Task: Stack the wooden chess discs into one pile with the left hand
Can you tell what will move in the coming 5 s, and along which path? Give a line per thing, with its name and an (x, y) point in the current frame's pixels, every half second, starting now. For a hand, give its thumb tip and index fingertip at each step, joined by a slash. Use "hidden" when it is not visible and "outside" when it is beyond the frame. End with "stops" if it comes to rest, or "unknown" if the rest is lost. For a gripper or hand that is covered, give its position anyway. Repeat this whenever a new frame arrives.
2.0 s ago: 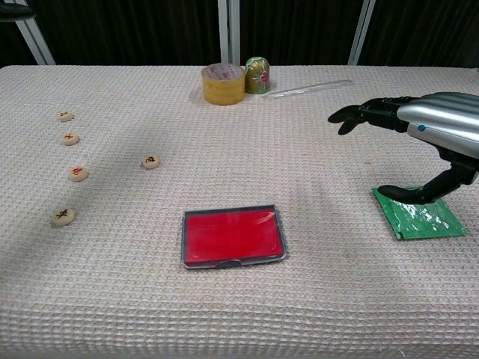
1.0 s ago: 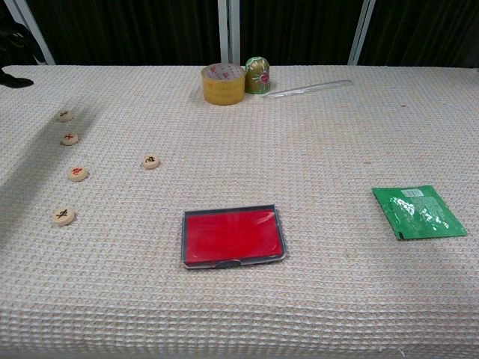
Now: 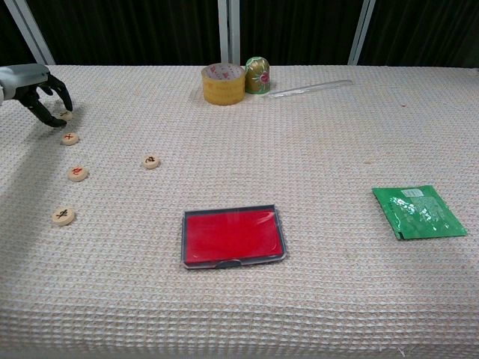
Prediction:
wooden chess disc with black character: (65, 116) (64, 112) (74, 108) (64, 129) (66, 134) stops
left robot hand: (66, 123)/(70, 110) (66, 116)/(68, 105) (73, 113)/(79, 102) (63, 134)/(70, 123) (64, 139)/(70, 129) (64, 139)/(71, 128) (65, 140)/(72, 129) (66, 142)/(73, 129) (65, 140)/(72, 127) (71, 149)/(82, 135) (78, 169)/(92, 153)

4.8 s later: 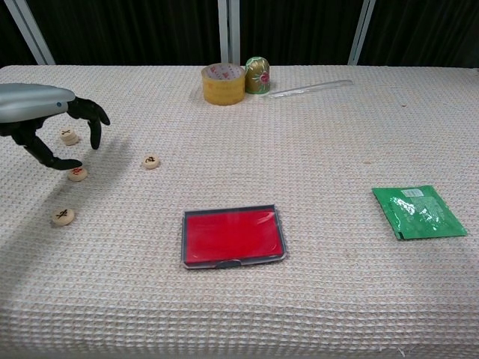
wooden chess disc with red character: (78, 174) (78, 174) (79, 151) (76, 131) (63, 123) (65, 127) (63, 129) stops
left robot hand: (81, 163)/(95, 148) (75, 177)/(88, 162) (76, 157)/(86, 142) (73, 138)/(82, 125) (62, 128)/(68, 116) (63, 132)/(69, 120) (61, 134)/(67, 123) (61, 135)/(67, 124) (60, 134)/(69, 120) (80, 139)/(95, 119) (123, 156)/(139, 138)

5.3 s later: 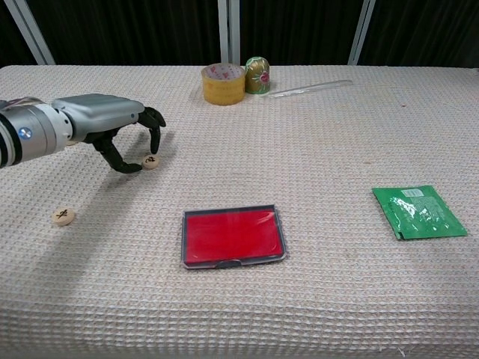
wooden chess disc with black character: (150, 162) (150, 162) (121, 138) (70, 114) (61, 123) stops
left robot hand: (141, 168)/(153, 153) (147, 169)/(156, 157) (118, 143)/(126, 132) (68, 120)/(74, 108) (59, 129)/(65, 117) (60, 129)/(66, 118) (59, 130)/(65, 119) (60, 130)/(65, 119) (58, 131)/(63, 119) (58, 128)/(65, 117) (65, 132)/(73, 120)

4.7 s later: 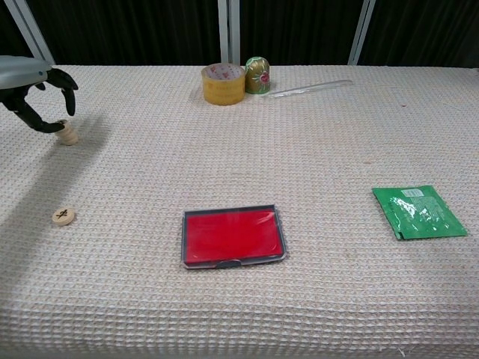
wooden chess disc with black character: (64, 217) (64, 217) (64, 217) (64, 217) (64, 217) (64, 216) (62, 214) (50, 159) (53, 120) stops
left robot hand: (64, 126)/(72, 114) (65, 136)/(73, 124) (64, 134)/(73, 121) (40, 159)/(54, 138) (32, 204)/(50, 179) (53, 223)/(70, 203) (58, 223)/(73, 205) (49, 167)/(60, 152) (53, 126)/(61, 114) stops

